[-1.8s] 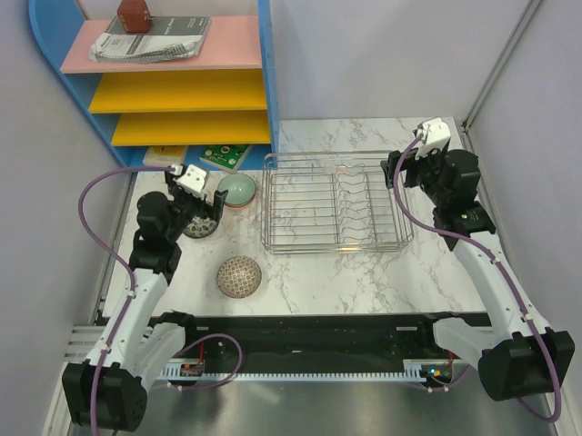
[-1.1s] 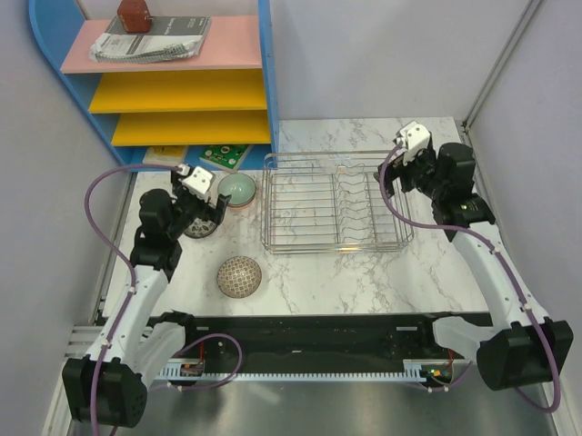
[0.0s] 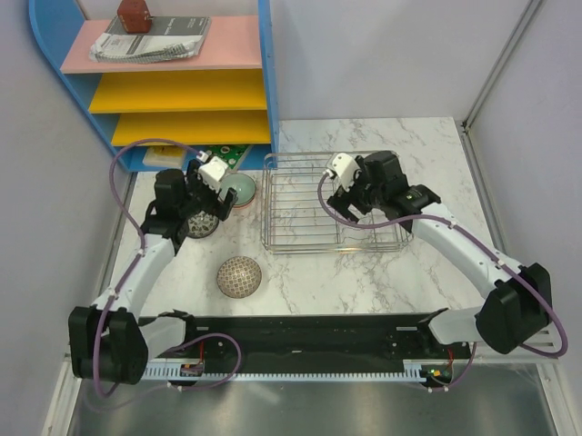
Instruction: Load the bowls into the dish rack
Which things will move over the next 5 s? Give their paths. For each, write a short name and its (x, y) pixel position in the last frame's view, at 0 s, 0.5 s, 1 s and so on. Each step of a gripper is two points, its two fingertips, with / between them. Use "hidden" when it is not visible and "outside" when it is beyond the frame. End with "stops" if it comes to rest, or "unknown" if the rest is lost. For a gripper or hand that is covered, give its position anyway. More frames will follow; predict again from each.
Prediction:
wire dish rack: (336, 203) (336, 203) (336, 203) (337, 201) (339, 199) (346, 191) (349, 192) (352, 196) (356, 197) stops
robot's left gripper: (213, 179)/(237, 197) (228, 148)/(251, 165) (246, 145)/(268, 163) (253, 155)/(274, 173) (255, 173)/(274, 192) (273, 189)/(289, 212) (297, 209)/(307, 236) (326, 228)/(329, 259) (328, 222)/(333, 253) (278, 174)/(296, 201) (246, 154)/(268, 176)
robot's right gripper: (341, 210)/(358, 183) (399, 193)/(428, 176) (403, 209)/(430, 193) (396, 176)/(423, 163) (394, 153)/(421, 142) (391, 139)/(418, 129) (390, 136)/(416, 126) (384, 136)/(410, 126) (383, 135)/(409, 125) (404, 131)/(437, 123) (445, 186)/(480, 181)

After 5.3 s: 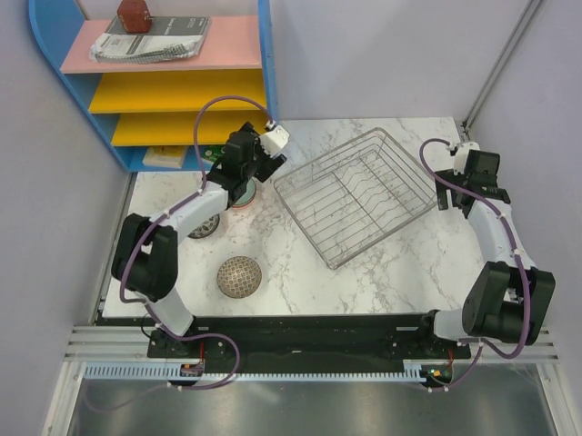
robot's left gripper: (245, 140)/(268, 161) (252, 144)/(272, 164) (259, 151)/(278, 172) (268, 170)/(284, 194) (280, 197)/(293, 223) (280, 207)/(292, 234) (268, 197)/(284, 222) (212, 163)/(238, 181) (186, 183)/(213, 194) (180, 193)/(205, 202) (180, 200)/(201, 207)
robot's right gripper: (447, 201)/(481, 196) (441, 208)/(474, 202) (441, 205)/(473, 200) (441, 193)/(472, 189) (431, 179)/(461, 173) (411, 171)/(440, 162) (410, 166)/(439, 158) (424, 148)/(458, 141) (401, 166)/(429, 154) (398, 174)/(425, 161) (397, 175)/(424, 163)

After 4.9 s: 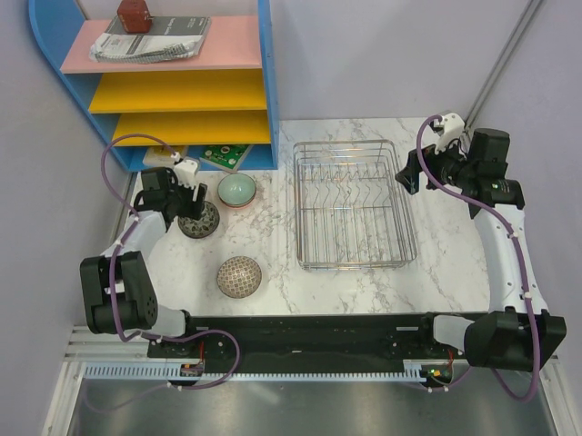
floral bowl with pink outside: (198, 219) (199, 219) (200, 220) (204, 218) (207, 217) (206, 215) (206, 195) (251, 187) (293, 187) (311, 187) (317, 188)
robot's left gripper: (180, 199)/(203, 206) (182, 205)/(199, 210) (187, 207)/(193, 209) (192, 206)/(192, 206) (193, 206)/(193, 206) (190, 204)/(190, 204) (188, 184)/(188, 184) (231, 166)/(231, 166) (283, 167)/(283, 167) (304, 168)/(304, 168) (312, 169)/(312, 169)
robot's right gripper: (397, 176)/(424, 163) (397, 176)/(424, 163) (397, 176)/(424, 163) (397, 176)/(424, 163) (396, 176)/(423, 164) (396, 176)/(423, 164) (388, 179)/(412, 167) (356, 177)/(372, 165) (334, 184)/(341, 179) (330, 189)/(331, 187) (328, 189)/(327, 189)

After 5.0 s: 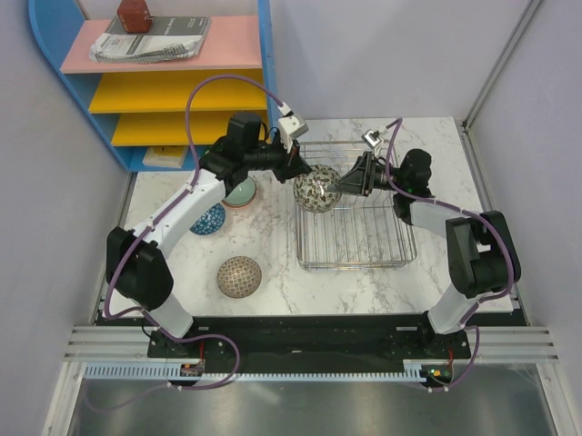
floral bowl with pink outside: (317, 188) (319, 189) (320, 189) (322, 188) (323, 188) (324, 192) (333, 178) (371, 165) (388, 161) (379, 171) (372, 178)
robot's left gripper: (312, 169)/(312, 169) (315, 170)/(315, 170) (316, 170)/(316, 170) (316, 168)/(316, 168) (317, 169)/(317, 169) (317, 166)/(323, 178) (290, 151)/(307, 173) (222, 165)/(247, 179) (205, 184)/(230, 199) (198, 187)/(223, 201) (199, 189)/(224, 202)
robot's right gripper: (328, 190)/(327, 189) (326, 192)/(325, 192) (327, 195)/(325, 195) (329, 192)/(326, 195) (329, 192)/(328, 193) (329, 195)/(332, 198) (336, 181)/(347, 180) (369, 167)/(389, 165) (385, 165)/(409, 160) (378, 174)/(400, 166) (372, 179)/(393, 170)

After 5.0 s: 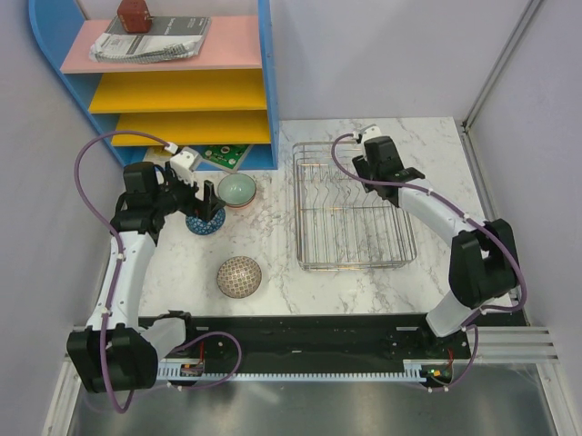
blue patterned bowl: (206, 218) (206, 218) (206, 218) (206, 218) (206, 218) (206, 218) (208, 218) (206, 210) (212, 200) (258, 194) (298, 196)
robot's left gripper: (199, 189)/(224, 202) (199, 189)/(223, 202) (198, 189)/(223, 202) (188, 193)/(214, 202) (176, 200)/(202, 205) (181, 213)/(200, 216) (193, 220)/(198, 221) (197, 220)/(197, 220) (196, 190)/(196, 190) (257, 172)/(257, 172) (295, 182)/(295, 182)
robot's right gripper: (372, 179)/(393, 170) (367, 183)/(387, 173) (362, 186)/(388, 172) (361, 183)/(388, 168) (360, 170)/(389, 155) (360, 168)/(390, 152) (358, 167)/(388, 151) (355, 167)/(385, 151) (334, 171)/(360, 155) (319, 184)/(335, 178) (318, 190)/(325, 191)

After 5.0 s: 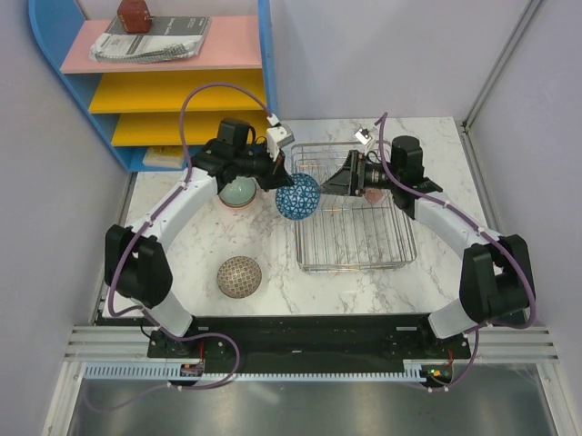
blue patterned bowl: (297, 196) (304, 195) (310, 195) (313, 193) (314, 193) (314, 198) (317, 198) (325, 181) (341, 166) (343, 161) (329, 171)
robot's left gripper: (293, 182)/(293, 182) (305, 180)/(305, 180) (310, 181)/(310, 181) (311, 178)/(311, 178) (312, 178)/(312, 178) (309, 172)/(315, 184) (303, 164)/(316, 186) (243, 161)/(263, 178) (206, 189)/(229, 202) (190, 196)/(215, 205) (194, 199)/(217, 209)
robot's right gripper: (318, 190)/(325, 190) (318, 192)/(325, 193) (319, 198)/(324, 199) (319, 197)/(323, 199) (320, 197)/(323, 199) (320, 201)/(326, 204) (322, 202)/(330, 204) (329, 181)/(343, 180) (348, 159)/(370, 157) (341, 166)/(363, 159) (329, 176)/(350, 166)

